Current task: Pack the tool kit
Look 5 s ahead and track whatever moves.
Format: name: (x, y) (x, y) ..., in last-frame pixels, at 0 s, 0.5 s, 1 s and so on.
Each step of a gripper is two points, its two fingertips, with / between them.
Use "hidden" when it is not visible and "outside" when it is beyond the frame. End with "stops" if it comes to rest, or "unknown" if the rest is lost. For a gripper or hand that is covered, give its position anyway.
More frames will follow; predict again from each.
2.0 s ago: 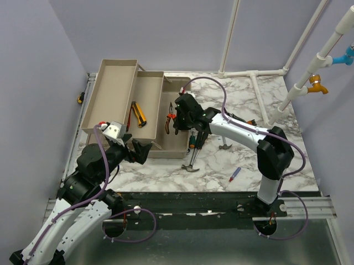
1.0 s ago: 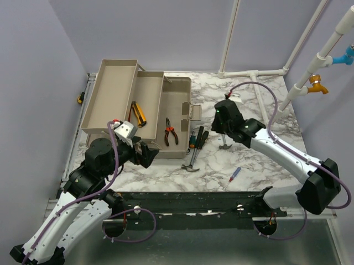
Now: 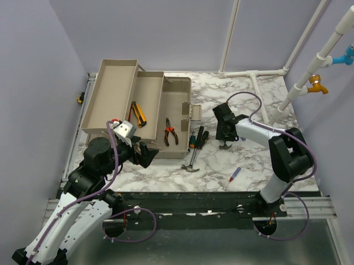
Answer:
small claw hammer: (225, 134) (224, 131) (210, 111) (177, 119) (166, 131) (159, 134) (155, 134) (155, 134) (155, 134) (155, 134) hidden
small blue and red screwdriver: (233, 177) (233, 177) (233, 177) (233, 177) (233, 177) (233, 177) (233, 177) (233, 177) (228, 172) (199, 137) (178, 129)
robot's left gripper: (141, 138)/(158, 149) (142, 138)/(158, 149) (142, 138)/(158, 150) (141, 138)/(158, 150) (140, 138)/(157, 150) (140, 138)/(157, 150) (140, 138)/(157, 150) (140, 138)/(157, 150) (140, 138)/(157, 150) (143, 138)/(159, 149) (161, 133)/(173, 141)
robot's right gripper: (221, 138)/(227, 139) (224, 138)/(224, 138) (211, 116)/(212, 116) (174, 124)/(175, 124) (169, 124)/(179, 126) (206, 132)/(217, 136) (234, 166)/(246, 174) (230, 168)/(240, 176) (230, 169)/(231, 169) (198, 133)/(199, 133) (177, 126)/(177, 126)

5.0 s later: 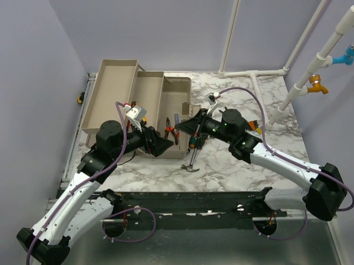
small blue and red screwdriver: (178, 129) (177, 138) (177, 138) (175, 139) (144, 115) hidden hidden hidden hidden (96, 103) (96, 103)
larger blue and red screwdriver: hidden hidden hidden hidden hidden hidden hidden (239, 129) (238, 129) (235, 127) (217, 102)
robot's left gripper: (161, 133)/(173, 141) (165, 123)/(175, 125) (169, 122)/(176, 122) (175, 124)/(175, 124) (142, 97)/(143, 97) (116, 90)/(118, 90) (107, 91)/(130, 94) (119, 98)/(143, 102) (124, 97)/(147, 103) (137, 98)/(158, 107) (173, 114)/(186, 122)
robot's right gripper: (177, 126)/(177, 126) (175, 134)/(175, 134) (176, 134)/(176, 134) (172, 135)/(174, 133) (183, 124)/(193, 120) (204, 121)/(221, 123) (220, 128)/(241, 132) (231, 123)/(246, 127) (235, 129)/(244, 130) (235, 128)/(236, 128) (216, 103)/(217, 104)

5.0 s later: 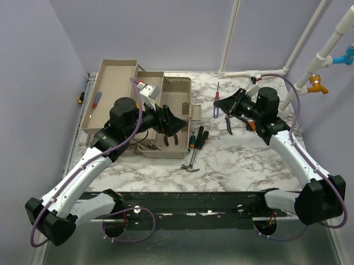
larger blue and red screwdriver: (217, 102) (212, 99) (209, 99) (206, 98) (170, 91) hidden hidden hidden hidden hidden (100, 104)
black and yellow screwdriver: (200, 146) (200, 146) (200, 146) (200, 146) (200, 146) (200, 146) (200, 146) (200, 146) (200, 146) (202, 140) (199, 130)
robot's left gripper: (173, 114)/(186, 121) (194, 115)/(203, 120) (208, 113)/(212, 115) (210, 114)/(212, 115) (149, 97)/(152, 97) (106, 99)/(111, 99) (96, 106)/(118, 104) (96, 102)/(119, 100) (104, 100)/(127, 100) (123, 101)/(143, 103) (172, 120)/(186, 125)
robot's right gripper: (216, 103)/(217, 104) (211, 102)/(211, 103) (208, 104)/(208, 104) (207, 104)/(207, 106) (213, 99)/(220, 103) (215, 105)/(226, 111) (218, 123)/(231, 132) (204, 134)/(216, 141) (205, 135)/(206, 136) (211, 127)/(213, 128) (205, 118)/(207, 119)

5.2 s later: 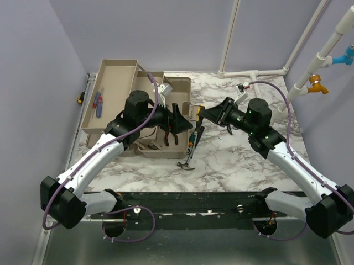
black and yellow screwdriver: (197, 127) (189, 121) (179, 112) hidden (110, 104) (105, 104) stops
stubby green screwdriver: (192, 139) (192, 139) (192, 139) (192, 139) (192, 139) (192, 139) (192, 139) (193, 136) (196, 135) (204, 133) (195, 123)
robot's left gripper: (181, 120)/(192, 125) (199, 123)/(202, 124) (170, 101)/(172, 102) (106, 83)/(110, 83) (105, 83)/(129, 84) (115, 106)/(137, 107) (117, 108)/(138, 112) (122, 110)/(142, 113) (122, 109)/(142, 113) (126, 111)/(146, 115) (132, 112)/(150, 117)
robot's right gripper: (201, 113)/(202, 113) (197, 111)/(198, 112) (207, 105)/(215, 107) (214, 108)/(226, 113) (218, 124)/(231, 133) (202, 137)/(210, 144) (190, 136)/(196, 143) (189, 135)/(195, 142) (192, 133)/(195, 138) (204, 135)/(207, 138) (202, 127)/(205, 128)

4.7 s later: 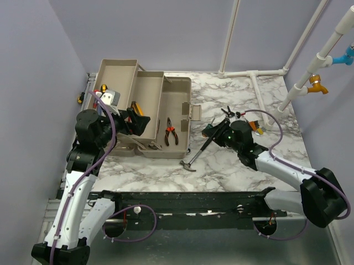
stubby green screwdriver: (208, 129) (184, 117) (171, 128) (171, 138) stops
black wire stripper pliers: (232, 119) (232, 119) (232, 119) (232, 119) hidden (232, 119) (229, 119) (227, 113) (221, 104) (197, 101) (174, 107)
hex key set in orange holder: (252, 126) (252, 126) (252, 126) (252, 126) hidden hidden (251, 126) (248, 124) (238, 126) (233, 128) hidden
robot's left gripper: (131, 112)/(149, 117) (132, 112)/(150, 117) (134, 113)/(151, 118) (135, 114)/(153, 119) (137, 115)/(154, 120) stops
robot's right gripper: (204, 131)/(208, 134) (185, 121)/(189, 122) (165, 124)/(177, 126) (194, 120)/(208, 126) (222, 131)/(237, 139) (220, 128)/(234, 129) (224, 125)/(227, 125) (224, 125)/(224, 125) (217, 110)/(218, 110) (197, 109)/(198, 109) (172, 114)/(172, 114)

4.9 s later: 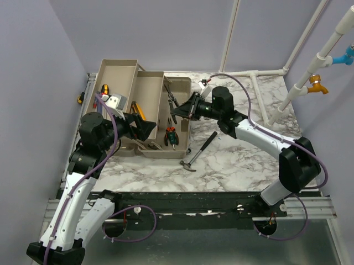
stubby green screwdriver: (172, 139) (171, 143) stops
black wire stripper pliers: (174, 103) (171, 122) (168, 132) stops
robot's right gripper: (173, 112)/(173, 112) (168, 117)/(172, 124) (180, 107)/(188, 112) (224, 114)/(241, 122) (238, 126)/(247, 130) (238, 127)/(243, 129) (241, 126)/(241, 126) (235, 115)/(250, 121) (228, 124)/(245, 128) (226, 122)/(243, 125) (227, 121)/(243, 126)

